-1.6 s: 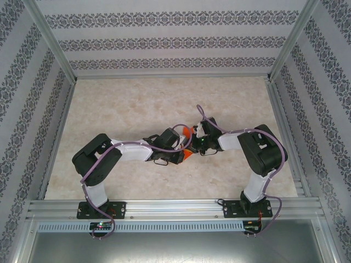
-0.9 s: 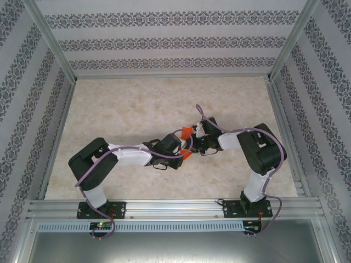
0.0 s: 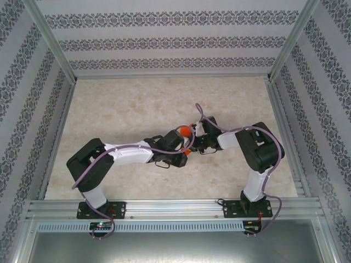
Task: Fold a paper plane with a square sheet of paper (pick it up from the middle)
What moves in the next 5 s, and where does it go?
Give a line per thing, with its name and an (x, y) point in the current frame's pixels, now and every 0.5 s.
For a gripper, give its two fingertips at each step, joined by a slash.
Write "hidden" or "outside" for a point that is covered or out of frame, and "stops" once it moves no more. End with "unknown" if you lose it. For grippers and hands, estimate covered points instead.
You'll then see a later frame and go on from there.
robot's left gripper: (182, 161)/(185, 162) (180, 160)/(182, 161) (181, 151)/(183, 152) (181, 154)/(183, 154) (181, 154)/(182, 155) (180, 153)/(182, 154) (180, 153)/(182, 154) (177, 157)/(180, 158) (175, 150)/(182, 154) (173, 150)/(181, 154) (170, 152)/(177, 155)
robot's right gripper: (182, 147)/(182, 147) (182, 146)/(182, 146) (182, 146)/(182, 146) (183, 145)/(183, 145) (187, 137)/(187, 137) (189, 131)/(189, 131) (196, 124)/(196, 124) (198, 124)/(200, 126) (188, 137)/(192, 140) (184, 138)/(188, 141) (179, 139)/(183, 142)

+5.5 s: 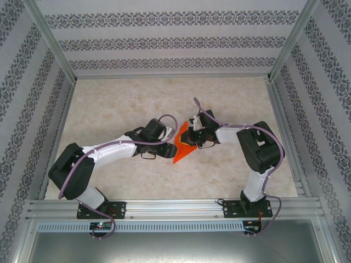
orange folded paper: (184, 142) (182, 134) (179, 126) (178, 121) (178, 120) (178, 121) (176, 120) (169, 121) (165, 130) (172, 145) (177, 149)
robot's left gripper: (166, 149)/(175, 152) (162, 143)/(175, 146) (158, 142)/(169, 137) (169, 135)/(174, 128) (174, 129)/(176, 126) (174, 130)/(175, 129) (174, 131)/(175, 130) (161, 128)/(161, 128) (157, 135)/(157, 135) (167, 152)/(168, 153) (173, 156)/(177, 165)
robot's right gripper: (180, 141)/(180, 141) (178, 133)/(178, 133) (176, 122)/(176, 122) (176, 118)/(176, 118) (176, 118)/(176, 118) (177, 119)/(177, 119) (179, 117)/(181, 120) (196, 121)/(203, 125) (202, 120)/(210, 125) (204, 121)/(211, 126) (200, 122)/(206, 127)

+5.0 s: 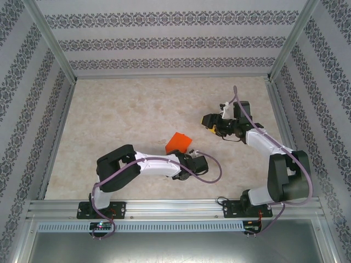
robot's left gripper: (173, 156)/(177, 165) (175, 149)/(186, 161) (148, 142)/(160, 141) (152, 142)/(163, 138) (154, 144)/(164, 140) (160, 149)/(170, 145) (168, 153)/(175, 150) (169, 149)/(176, 147) (167, 150)/(174, 148) (170, 150)/(173, 149) (172, 150)/(172, 150)
robot's right gripper: (200, 122)/(206, 127) (194, 134)/(197, 136) (177, 151)/(178, 151) (174, 155)/(175, 155) (179, 159)/(179, 159) stops

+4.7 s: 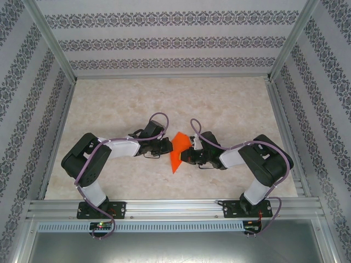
robot's left gripper: (171, 150)/(172, 149) (172, 151)/(172, 151) (173, 151)/(173, 151) (177, 150)/(177, 150) (176, 151)/(179, 150) (174, 154)/(179, 154) (175, 157)/(176, 157) (177, 158)/(177, 158) (180, 157)/(181, 157) (183, 158)/(184, 159) (184, 158)/(185, 158)

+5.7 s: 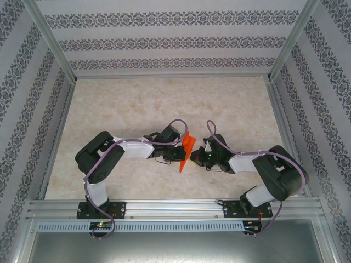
robot's right gripper: (190, 158)/(190, 158) (189, 155)/(189, 155) (188, 155)/(188, 155) (188, 155)/(188, 155) (188, 155)/(188, 155) (190, 153)/(190, 153) (194, 152)/(194, 152) (190, 150)/(191, 151) (186, 148)/(188, 149) stops

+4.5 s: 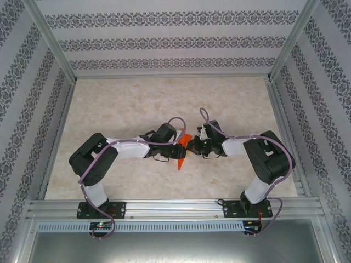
robot's left gripper: (183, 155)/(186, 155) (179, 160)/(182, 161) (179, 163)/(181, 164) (178, 163)/(182, 164) (175, 165)/(179, 167) (175, 165)/(176, 166) stops

